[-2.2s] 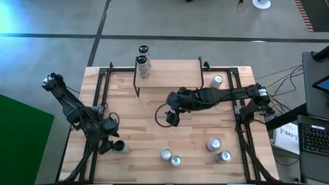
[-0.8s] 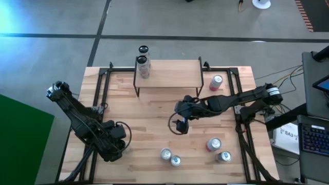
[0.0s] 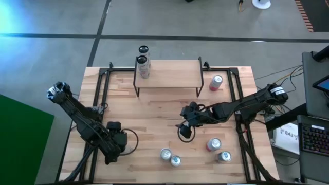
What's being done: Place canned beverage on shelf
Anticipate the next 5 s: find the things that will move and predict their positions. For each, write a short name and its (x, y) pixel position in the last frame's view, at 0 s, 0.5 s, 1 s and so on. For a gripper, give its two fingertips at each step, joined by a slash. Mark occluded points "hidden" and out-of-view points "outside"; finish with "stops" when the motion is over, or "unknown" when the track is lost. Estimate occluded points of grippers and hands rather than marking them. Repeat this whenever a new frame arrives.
tall silver can with black lid: (122, 147) (123, 147) (123, 147) (124, 147) (130, 145) (140, 144) (148, 142) (149, 142) (151, 133) hidden hidden
robot's left gripper: (122, 139)/(121, 152) (123, 135)/(123, 148) (124, 139)/(122, 151) (121, 141)/(120, 153) (129, 139)/(131, 149) (137, 127)/(143, 134) (145, 129)/(152, 135) (152, 128)/(158, 135) (151, 121)/(157, 128) (152, 121)/(159, 128) (152, 116)/(158, 123)
robot's right gripper: (176, 126)/(180, 116) (174, 123)/(177, 113) (174, 125)/(177, 115) (174, 125)/(177, 115) (173, 125)/(177, 115) (170, 125)/(174, 115) (167, 127)/(171, 117) (159, 137)/(161, 127) (157, 132)/(160, 122) (155, 133)/(156, 121) (160, 133)/(161, 122)

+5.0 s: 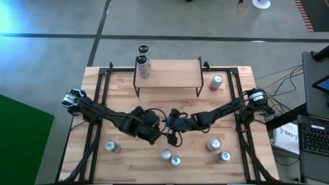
tall silver can with black lid: hidden hidden (155, 125) (153, 124) (151, 123) (155, 125) (158, 126) (160, 126) stops
robot's left gripper: (152, 116)/(159, 123) (150, 113)/(159, 122) (143, 110)/(150, 119) (135, 106)/(142, 114) (133, 104)/(140, 112) (132, 108)/(135, 118) (145, 118)/(142, 130) (156, 127)/(150, 136) (168, 134)/(159, 144) stops
robot's right gripper: (160, 133)/(162, 122) (161, 132)/(163, 121) (159, 129)/(160, 118) (152, 128)/(154, 117) (146, 124)/(148, 116) (150, 127)/(149, 118) (161, 122)/(154, 115) (163, 124)/(155, 117) stops

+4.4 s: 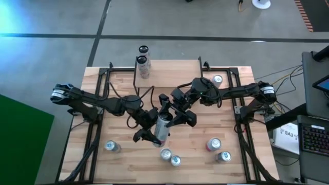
tall silver can with black lid: (162, 129) (161, 128) (157, 117) (145, 92) (144, 89) (143, 91) (144, 93) (146, 100) (150, 113) stops
robot's left gripper: (169, 137)/(161, 145) (168, 136)/(161, 144) (163, 124)/(159, 133) (148, 93)/(153, 100) (146, 90)/(151, 97) (145, 92)/(150, 99) (146, 94)/(150, 102) (142, 96)/(145, 106) (150, 112)/(145, 124) (159, 123)/(152, 134) (158, 120)/(154, 129)
robot's right gripper: (165, 124)/(156, 117) (165, 123)/(156, 116) (164, 107)/(161, 98) (159, 92)/(163, 85) (144, 95)/(149, 86) (140, 96)/(145, 86) (141, 95)/(145, 88) (147, 102)/(147, 94) (155, 113)/(149, 106) (156, 117)/(150, 109) (154, 114)/(148, 105)

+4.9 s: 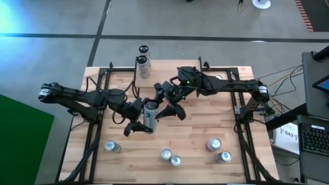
tall silver can with black lid: (151, 117) (148, 108) (144, 98) (142, 92) (144, 97) (145, 102) (146, 104) (143, 93) (141, 81) (142, 82) (143, 78)
robot's left gripper: (158, 122)/(154, 130) (148, 95)/(151, 103) (145, 90)/(149, 98) (147, 93)/(150, 102) (147, 103)/(148, 113) (146, 101)/(145, 112) (146, 102)/(146, 112) (142, 90)/(144, 100) (141, 76)/(142, 85) (141, 79)/(142, 87) (142, 74)/(143, 82)
robot's right gripper: (155, 116)/(149, 108) (149, 95)/(152, 84) (144, 94)/(146, 84) (140, 94)/(142, 86) (143, 104)/(143, 97) (145, 109)/(143, 101) (145, 109)/(143, 100) (145, 94)/(147, 82) (146, 91)/(149, 80) (149, 93)/(152, 82) (149, 92)/(153, 81)

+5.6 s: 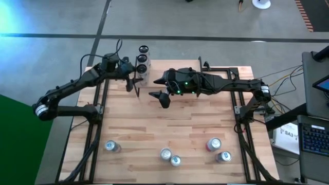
robot's left gripper: (142, 71)/(143, 79) (142, 72)/(143, 80) (141, 70)/(143, 80) (138, 68)/(141, 78) (131, 70)/(134, 81) (123, 76)/(127, 84) (122, 82)/(127, 89) (123, 86)/(126, 92) stops
robot's right gripper: (150, 93)/(154, 83) (150, 93)/(154, 83) (150, 93)/(154, 83) (150, 93)/(154, 83) (153, 92)/(159, 84) (158, 113)/(164, 104) (165, 127)/(172, 118) (191, 136)/(201, 131) (204, 145)/(216, 141) (211, 143)/(223, 140) (210, 146)/(221, 144)

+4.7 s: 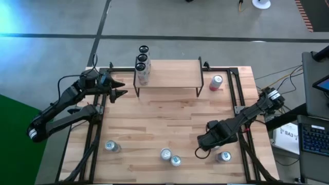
silver and pink can: (213, 144) (213, 144) hidden hidden (168, 127) (158, 123) (156, 124) (154, 126) (152, 127) (152, 125) (152, 118)
robot's left gripper: (125, 85)/(128, 91) (124, 85)/(126, 91) (121, 85)/(123, 91) (123, 97)/(119, 103) (123, 101)/(116, 106) (133, 107)/(125, 113) (144, 117)/(135, 123) (152, 122)/(144, 128) (159, 128)/(151, 135) (158, 128)/(151, 134) (159, 119)/(153, 128)
robot's right gripper: (209, 145)/(220, 143) (208, 147)/(220, 145) (206, 146)/(215, 142) (190, 139)/(198, 133) (169, 131)/(172, 120) (163, 126)/(164, 115) (162, 126)/(161, 115) (160, 129)/(158, 118) (158, 129)/(156, 118) (157, 129)/(156, 118) (163, 112)/(166, 100)

